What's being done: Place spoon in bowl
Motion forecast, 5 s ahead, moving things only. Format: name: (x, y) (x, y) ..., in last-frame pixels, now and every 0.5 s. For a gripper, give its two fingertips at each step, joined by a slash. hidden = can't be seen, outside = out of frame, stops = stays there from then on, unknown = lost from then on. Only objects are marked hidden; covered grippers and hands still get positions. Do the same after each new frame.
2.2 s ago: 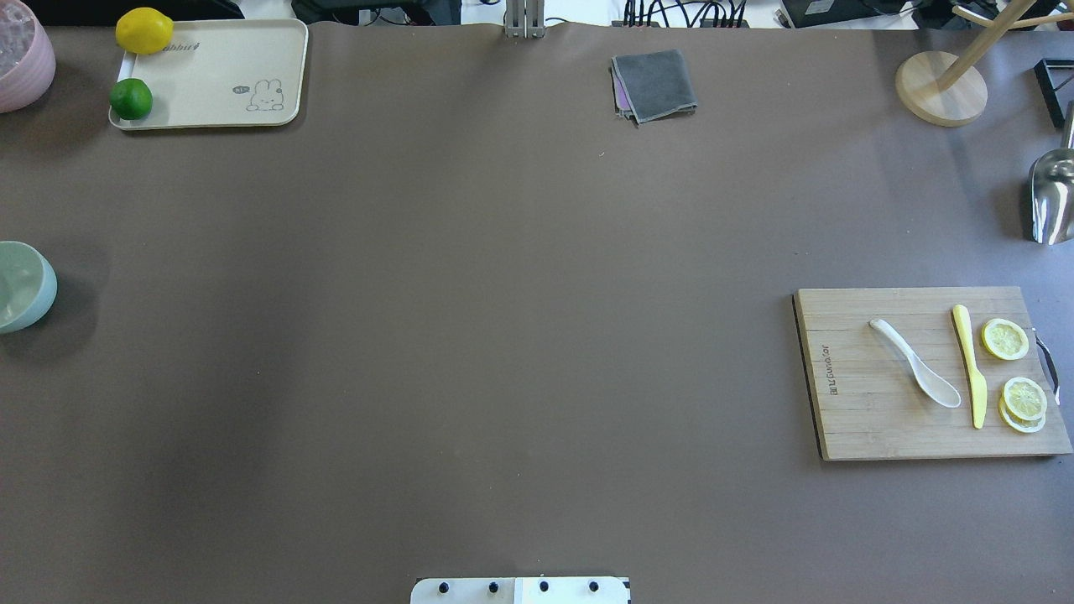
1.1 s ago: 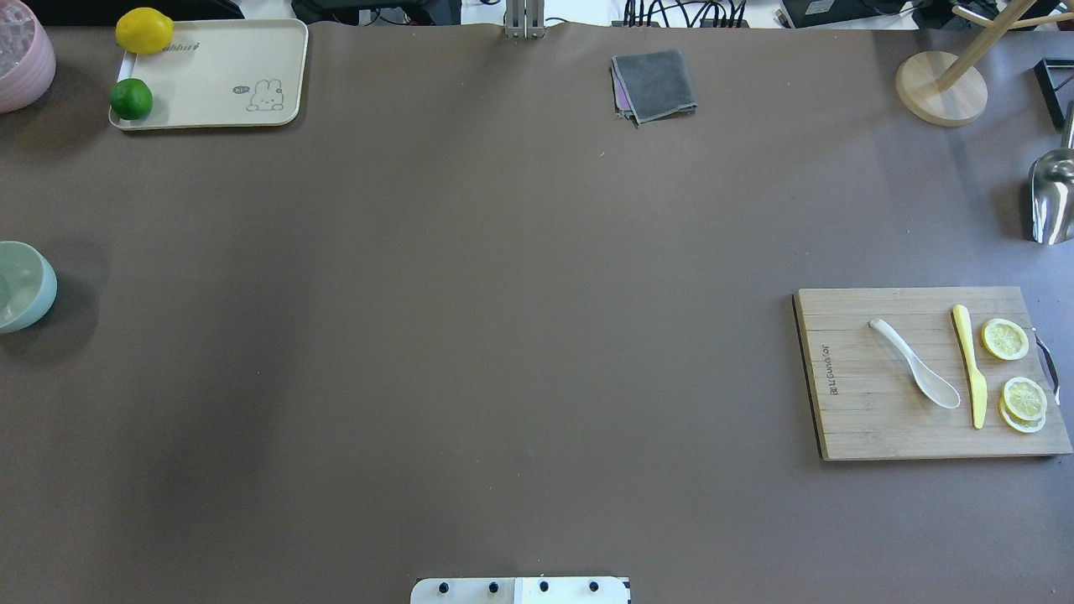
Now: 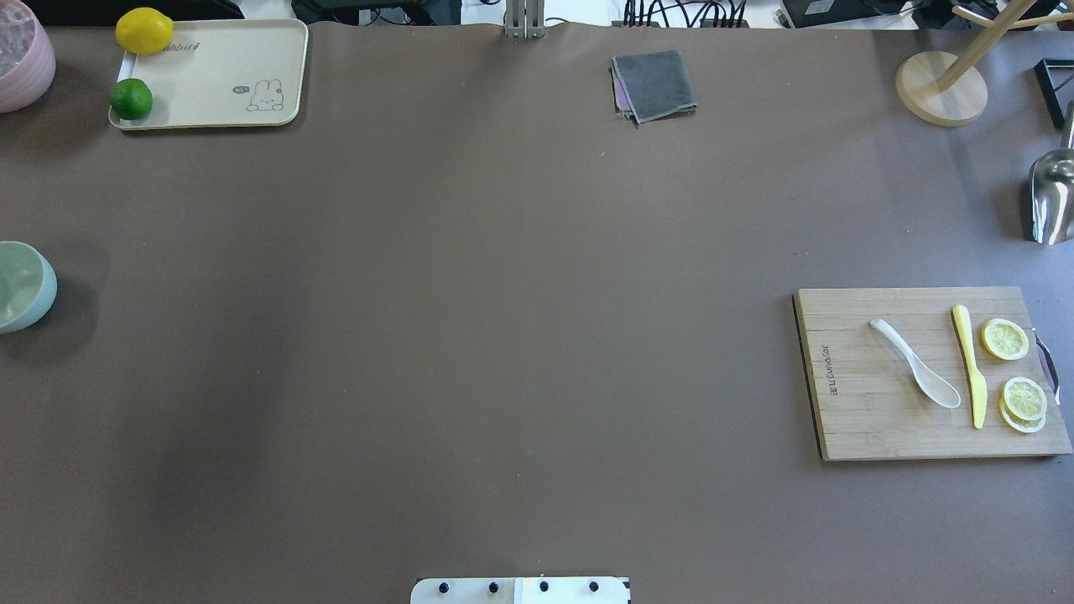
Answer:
light green bowl: (10, 287) (10, 287) (10, 287) (10, 287) (10, 287) (10, 287) (16, 290) (67, 222) (217, 175) (439, 194) (495, 244)
robot's left gripper: outside outside outside outside outside outside outside (20, 247)/(22, 247) (165, 143)/(167, 142) (400, 200)/(403, 199) (473, 285)/(476, 285)

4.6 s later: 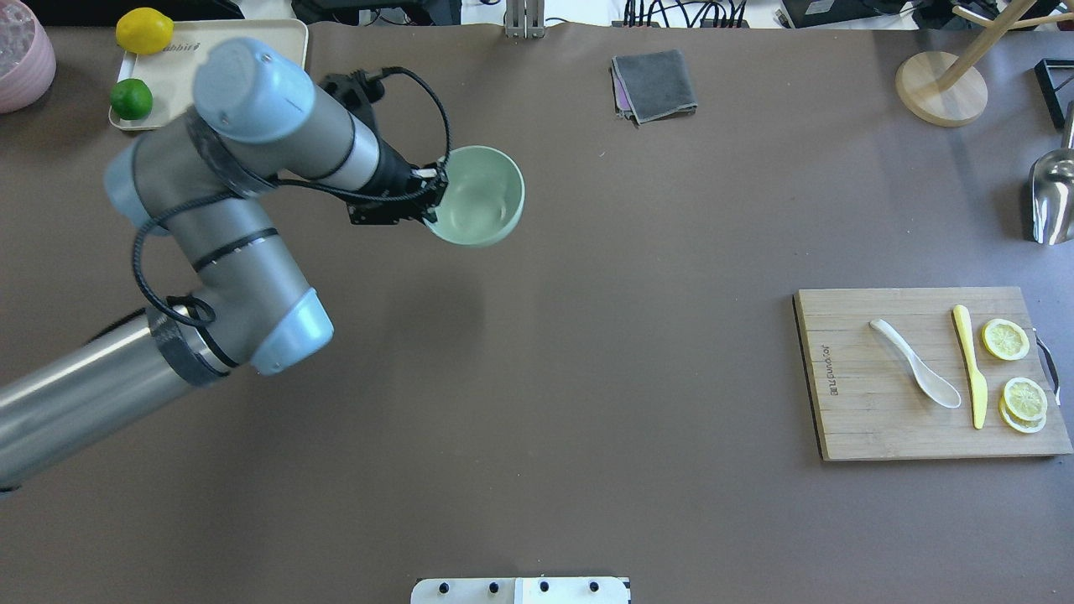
light green bowl: (473, 196) (499, 253) (516, 290) stops
white ceramic spoon: (920, 367) (920, 367) (920, 367) (920, 367) (920, 367) (920, 367) (920, 367) (920, 367) (920, 367) (917, 366) (903, 349)
robot's left gripper: (422, 217)/(424, 216) (475, 292)/(478, 291) (460, 302)/(478, 297) (428, 283)/(492, 268) (359, 234)/(427, 221) (343, 222)/(412, 210) (341, 221)/(410, 209) stops
robot's right gripper: outside outside outside outside (1004, 238)/(1066, 230) (915, 299)/(966, 270) (897, 335)/(942, 303) (884, 350)/(927, 318) (876, 353)/(913, 326) (876, 345)/(887, 338) (867, 330)/(877, 323)

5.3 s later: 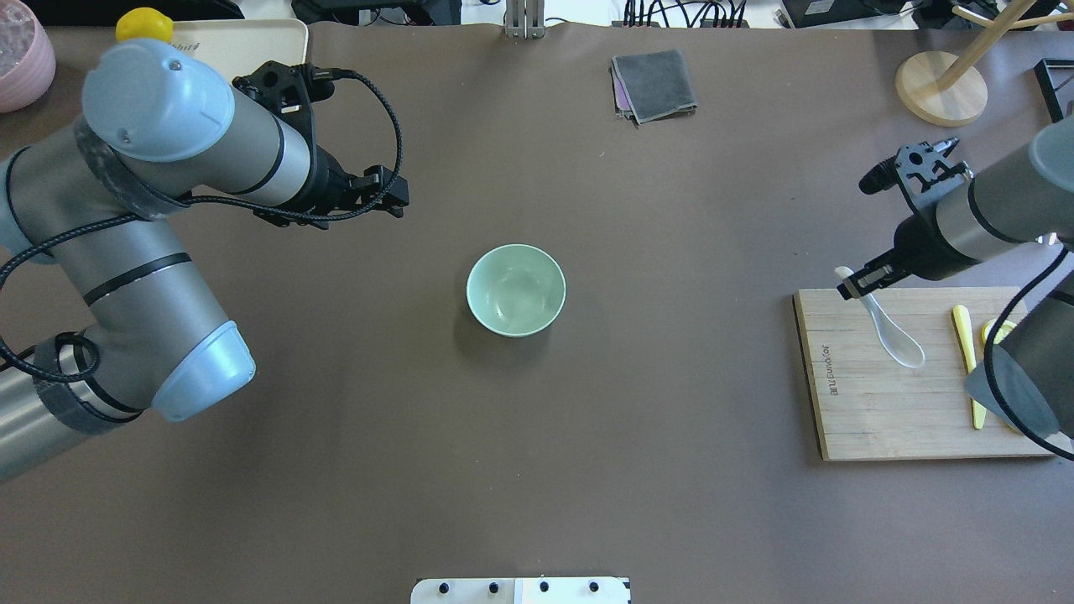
white ceramic spoon: (884, 322) (754, 269) (657, 264) (565, 265) (508, 266) (508, 273) stops
robot's left gripper: (325, 220)/(394, 210) (201, 164)/(271, 170) outside/(51, 119) outside outside outside outside outside outside outside outside
robot's right gripper: (841, 295)/(851, 289) (714, 217)/(726, 216) (579, 199)/(592, 201) (522, 219)/(534, 221) (504, 214)/(516, 217) (505, 225)/(518, 227) (484, 217)/(530, 225) (612, 188)/(672, 196) (819, 157)/(878, 160) outside outside

